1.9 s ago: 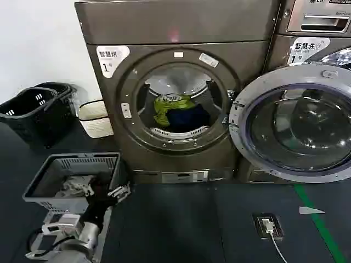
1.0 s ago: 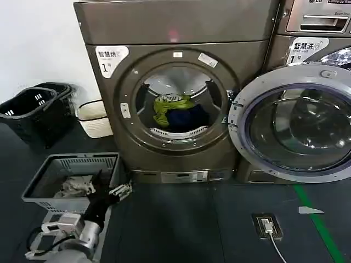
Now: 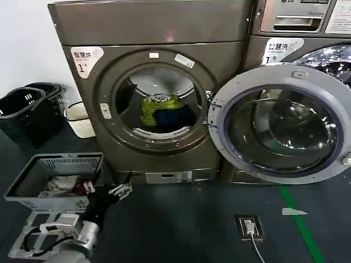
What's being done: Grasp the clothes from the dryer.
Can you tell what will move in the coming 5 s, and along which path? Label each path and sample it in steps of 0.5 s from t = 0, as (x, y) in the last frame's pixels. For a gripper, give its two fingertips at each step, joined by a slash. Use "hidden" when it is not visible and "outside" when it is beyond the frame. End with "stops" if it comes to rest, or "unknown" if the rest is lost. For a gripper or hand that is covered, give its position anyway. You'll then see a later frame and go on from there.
navy blue garment: (174, 117) (165, 118) (163, 118) (162, 118) (161, 120) (163, 125) (163, 129) (163, 134) (166, 140) (164, 145) (163, 152)
lime green printed shirt: (160, 110) (151, 110) (150, 110) (150, 110) (149, 112) (150, 116) (150, 119) (149, 122) (151, 126) (149, 130) (148, 135)

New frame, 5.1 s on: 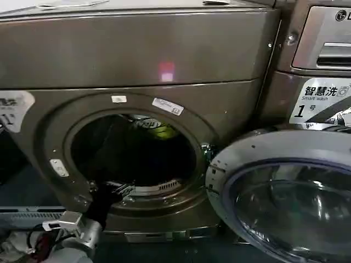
navy blue garment: (163, 153) (165, 163) (165, 166) (165, 167) stops
lime green printed shirt: (148, 136) (147, 143) (147, 146) (146, 146) (146, 146) (146, 146) (146, 146) (146, 146) (146, 146) (149, 147) (151, 148)
robot's left gripper: (115, 163)/(136, 166) (129, 141)/(149, 143) (139, 120)/(157, 121) (150, 110)/(165, 111) (169, 116)/(181, 124) (180, 134)/(186, 147) (179, 148)/(178, 163) (177, 157)/(175, 171) (178, 165)/(178, 171) (178, 169)/(178, 169) (185, 162)/(185, 162)

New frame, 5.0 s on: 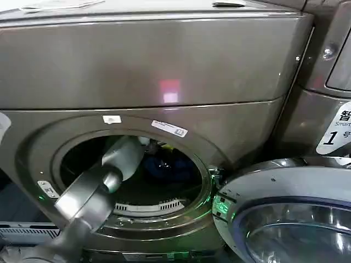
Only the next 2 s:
navy blue garment: (168, 166) (168, 156) (162, 146) (152, 149) (148, 152)
lime green printed shirt: (151, 148) (153, 156) (152, 150) (152, 156) (150, 158)
robot's left gripper: (185, 162)/(185, 162) (189, 133)/(189, 133) (170, 112)/(170, 112) (151, 118)/(151, 118) (148, 119)/(148, 119)

